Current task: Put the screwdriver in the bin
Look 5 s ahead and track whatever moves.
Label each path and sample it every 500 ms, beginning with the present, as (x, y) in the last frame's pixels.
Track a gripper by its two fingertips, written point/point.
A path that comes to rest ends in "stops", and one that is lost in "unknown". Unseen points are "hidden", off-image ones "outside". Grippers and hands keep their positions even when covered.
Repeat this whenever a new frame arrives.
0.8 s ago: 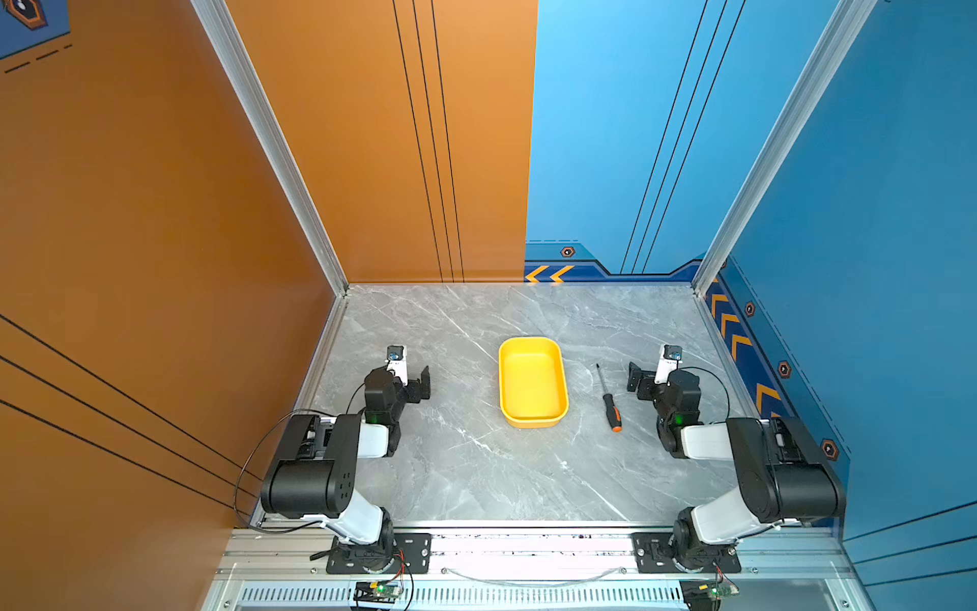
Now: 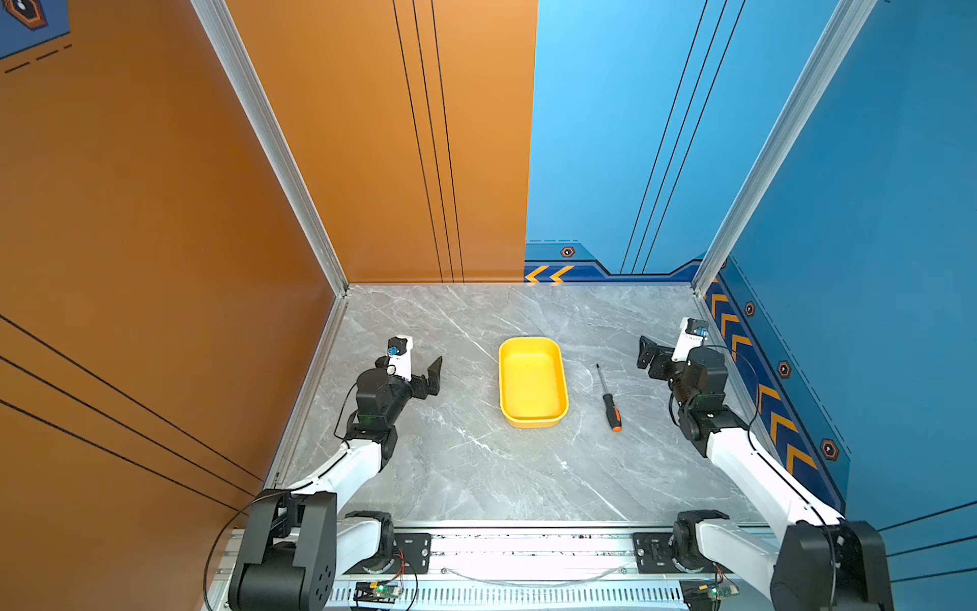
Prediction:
black and orange screwdriver: (609, 399) (609, 399) (609, 399) (609, 399) (609, 399) (608, 398) (607, 389) (586, 361) hidden hidden hidden
robot's left gripper: (406, 350)/(441, 358) (430, 362)/(457, 367) (439, 374)/(463, 377) stops
robot's right gripper: (644, 339)/(682, 346) (619, 390)/(650, 400) (604, 413)/(633, 420) (601, 409)/(625, 413) (598, 410)/(619, 412) (604, 411)/(614, 412) (605, 412)/(612, 413) (592, 370)/(600, 372) (538, 365)/(546, 365) (533, 386)/(541, 386) (533, 393)/(540, 392)

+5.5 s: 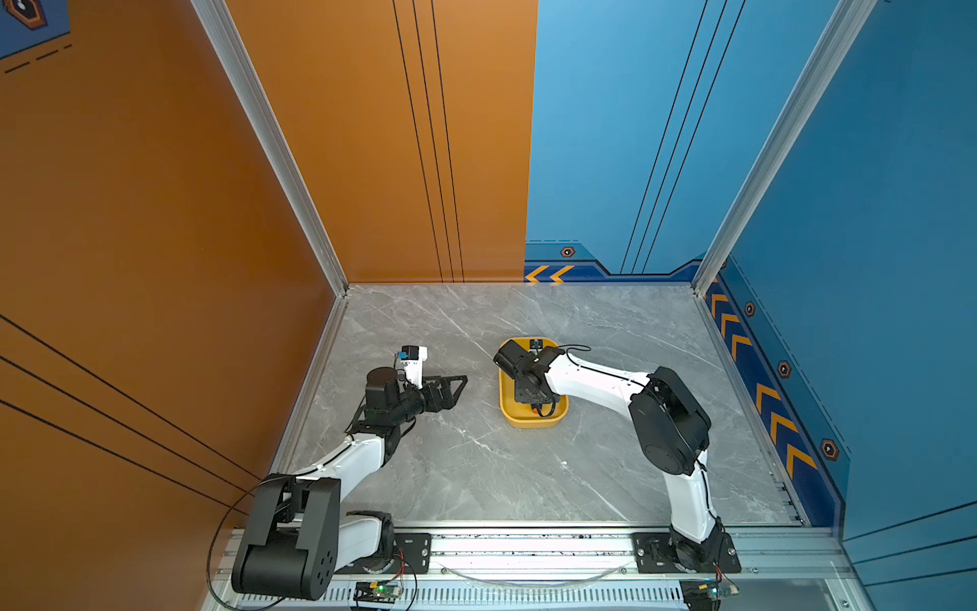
robot's left gripper: (443, 377)/(466, 379) (443, 377)/(466, 379) (443, 378)/(467, 380) (444, 379)/(467, 381) (440, 375)/(465, 377) (422, 365)/(453, 370) (407, 358)/(441, 366) (401, 362)/(436, 369) (398, 361)/(432, 367) stops
robot's right gripper: (534, 392)/(541, 392) (534, 396)/(541, 396) (533, 396)/(542, 396) (531, 386)/(550, 384) (578, 366)/(598, 360) (627, 372)/(652, 372) (637, 372)/(662, 373) (638, 371)/(661, 372) (636, 371)/(659, 373) (633, 363)/(666, 365) (630, 362)/(667, 365)

